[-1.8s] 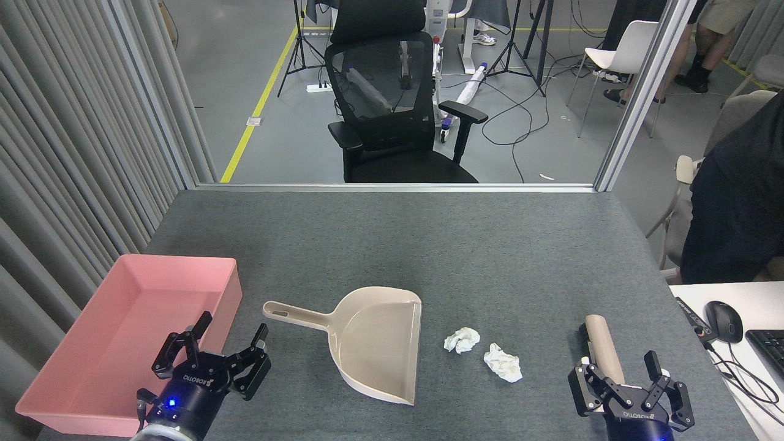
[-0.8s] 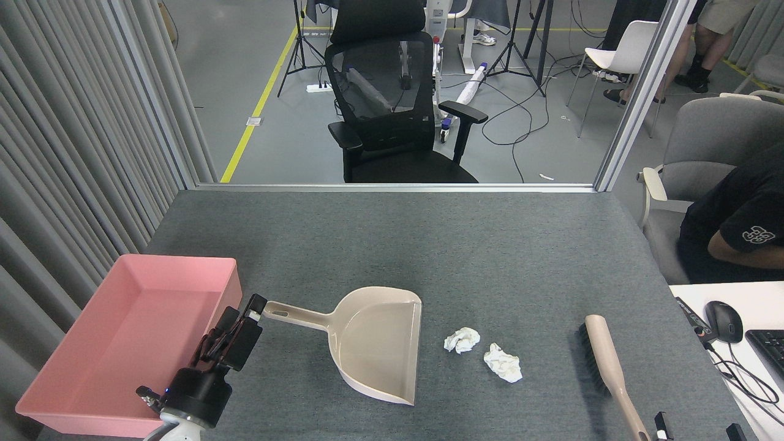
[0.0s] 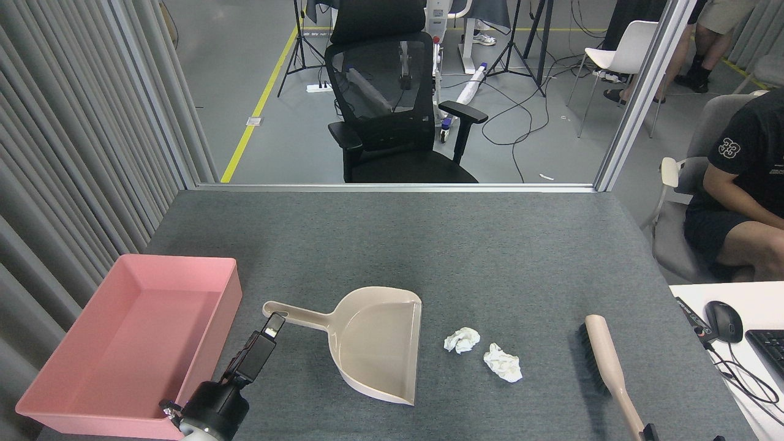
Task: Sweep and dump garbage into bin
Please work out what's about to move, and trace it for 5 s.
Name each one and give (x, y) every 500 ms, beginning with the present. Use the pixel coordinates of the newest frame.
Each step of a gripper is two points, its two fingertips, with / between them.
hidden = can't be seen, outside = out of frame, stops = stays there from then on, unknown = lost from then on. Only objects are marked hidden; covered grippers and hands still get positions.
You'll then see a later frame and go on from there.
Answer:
robot's right gripper: (718, 435)/(655, 425) (693, 431)/(633, 423) (686, 435)/(631, 426) (660, 422)/(609, 415) (655, 424)/(606, 418) (649, 424)/(610, 419) (648, 425)/(611, 420) (646, 424)/(613, 419) (643, 422)/(617, 418) stops

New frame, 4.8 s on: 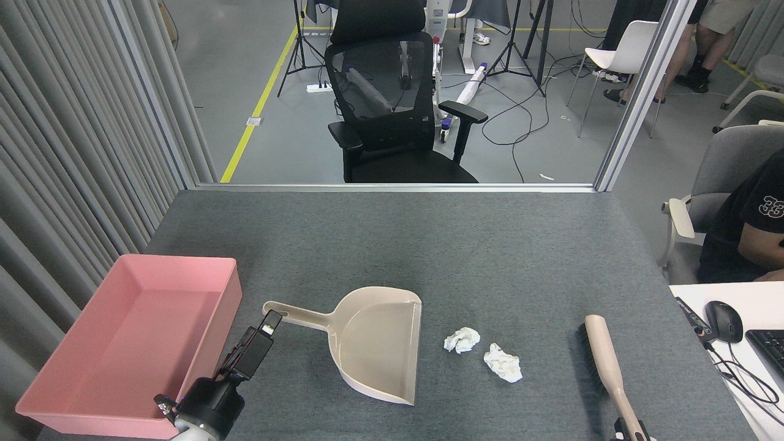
robot's left gripper: (257, 329)/(274, 313) (257, 328)/(274, 312) (258, 329)/(275, 313) (271, 342)/(289, 324) (286, 344)/(302, 320) (284, 337)/(299, 310) (288, 335)/(301, 307) (287, 327)/(299, 298) (286, 324)/(298, 295) (285, 319)/(294, 294) (289, 313)/(294, 297)
robot's right gripper: (639, 421)/(621, 419) (634, 420)/(627, 420) (633, 419)/(629, 419) (631, 424)/(626, 423) (628, 430)/(624, 430) stops

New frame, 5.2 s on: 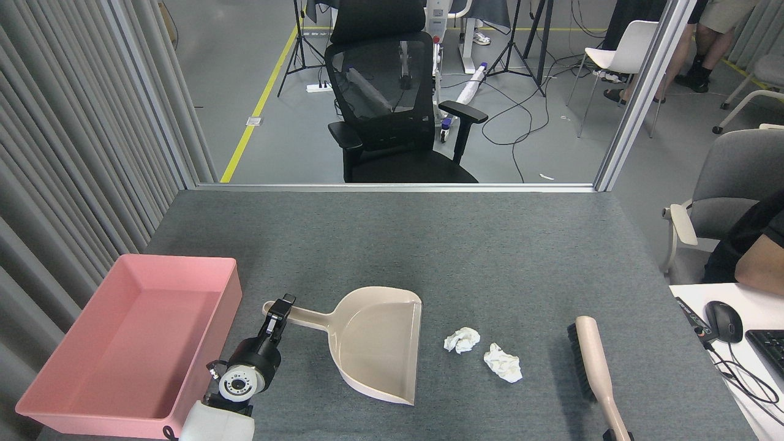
beige hand brush: (597, 379) (595, 377) (594, 376) (586, 376) (578, 378) (549, 375) (487, 364) (438, 348) (446, 353) (416, 357) (419, 345)
crumpled white paper ball: (462, 341) (462, 341) (462, 341) (462, 341) (462, 341) (462, 341) (437, 337) (390, 328) (372, 321) (369, 320) (365, 323)
crumpled white paper ball: (502, 363) (502, 363) (502, 363) (502, 363) (502, 363) (496, 363) (451, 361) (394, 358) (388, 358) (375, 356) (363, 357)
robot's left gripper: (285, 313)/(290, 297) (286, 308)/(289, 296) (287, 309)/(289, 303) (283, 302)/(283, 296) (279, 314)/(280, 309) (284, 320)/(286, 316) stops
robot's right gripper: (622, 430)/(616, 429) (622, 428)/(616, 427) (620, 427)/(614, 426) (611, 429)/(605, 429) (605, 431)/(600, 430) (581, 422)/(577, 422) (514, 414)/(510, 414) (431, 377)/(426, 376) (468, 397)/(463, 397) (434, 395)/(430, 395) (412, 382)/(408, 382)

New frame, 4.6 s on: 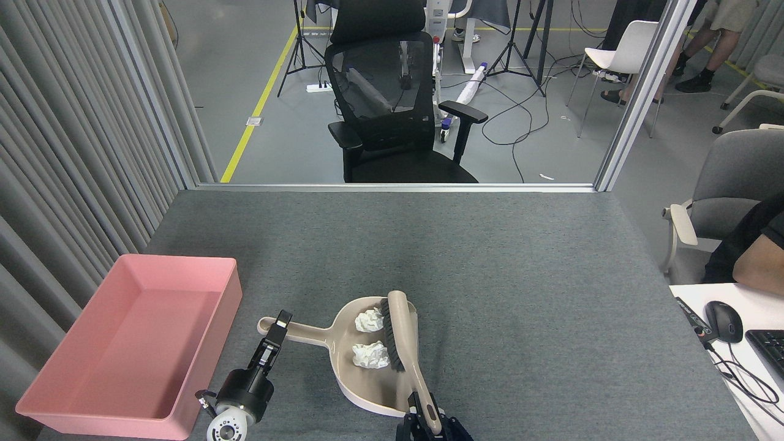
beige dustpan: (361, 350) (361, 351) (359, 347) (350, 325) (340, 304) (280, 288) (193, 280) (126, 292) (74, 309) (60, 315) (71, 306)
beige hand brush: (407, 355) (423, 342) (527, 359) (511, 373) (475, 383) (450, 384) stops
crumpled white paper ball: (369, 320) (364, 324) (360, 320) (352, 299) (343, 278) (283, 262) (197, 256) (131, 269) (80, 284) (69, 287) (92, 281)
crumpled white paper ball: (371, 355) (361, 358) (359, 352) (351, 331) (341, 311) (279, 295) (192, 288) (127, 301) (76, 319) (63, 324) (73, 316)
robot's left gripper: (286, 318)/(288, 314) (286, 320)/(288, 315) (281, 317)/(282, 312) (273, 305)/(274, 300) (259, 279)/(260, 273) (194, 267)/(194, 261) (91, 263)/(89, 256) (19, 289)/(16, 281) outside outside outside
robot's right gripper: (424, 392)/(419, 392) (433, 382)/(428, 381) (548, 402)/(536, 400) (588, 419)/(539, 409) (588, 413)/(541, 402) (585, 406)/(538, 395) (577, 402)/(531, 391) (569, 398)/(523, 388) (542, 378)/(497, 370) (535, 376)/(491, 368) (536, 380)/(491, 372)

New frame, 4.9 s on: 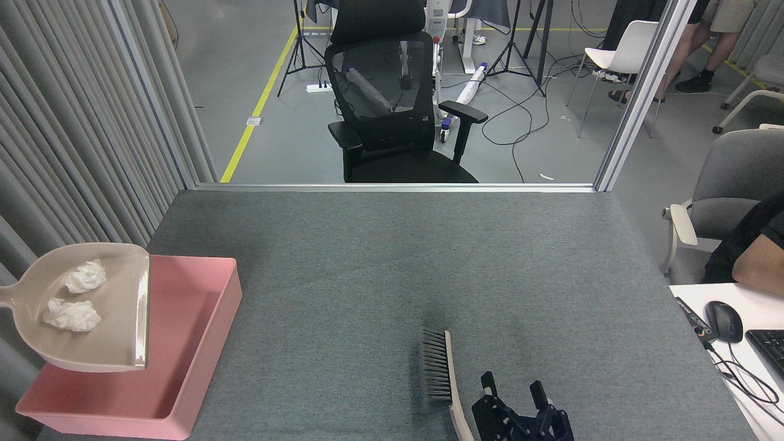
beige dustpan: (70, 305) (75, 314) (64, 291) (85, 260) (190, 264) (313, 336) (341, 347) (346, 344) (347, 347) stops
crumpled white paper ball: (86, 277) (125, 300) (168, 329) (196, 348) stops
crumpled white paper ball: (71, 315) (83, 325) (107, 369) (122, 396) stops
robot's left gripper: outside outside outside outside (100, 236)/(96, 229) (229, 298)/(230, 293) (261, 309)/(262, 304) (267, 306)/(268, 300) (266, 320)/(268, 305) (259, 343)/(265, 318) (243, 365)/(250, 341)
robot's right gripper: (535, 379)/(491, 371) (536, 382)/(492, 374) (539, 385)/(495, 377) (552, 387)/(507, 376) (580, 401)/(534, 388) (589, 406)/(543, 391) stops

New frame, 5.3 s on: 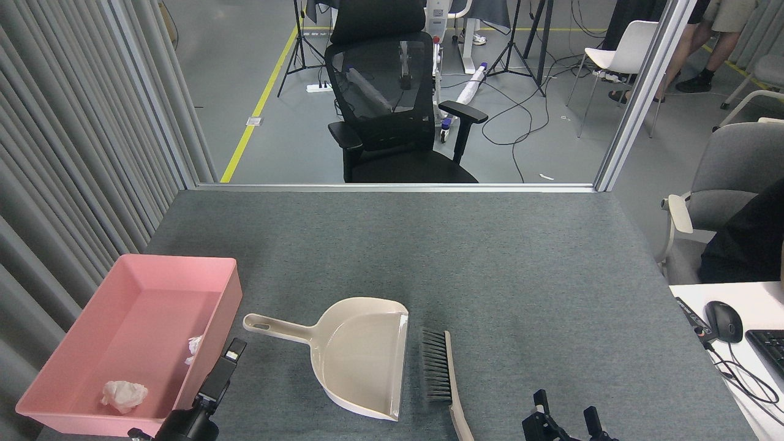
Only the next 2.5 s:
robot's left gripper: (231, 364)/(240, 342) (212, 341)/(238, 327) (203, 306)/(247, 307) (236, 309)/(283, 315) (231, 306)/(277, 321) (236, 323)/(283, 333)
robot's right gripper: (590, 405)/(544, 390) (591, 389)/(542, 376) (585, 355)/(529, 346) (584, 341)/(528, 329) (583, 347)/(528, 336) (582, 346)/(527, 335)

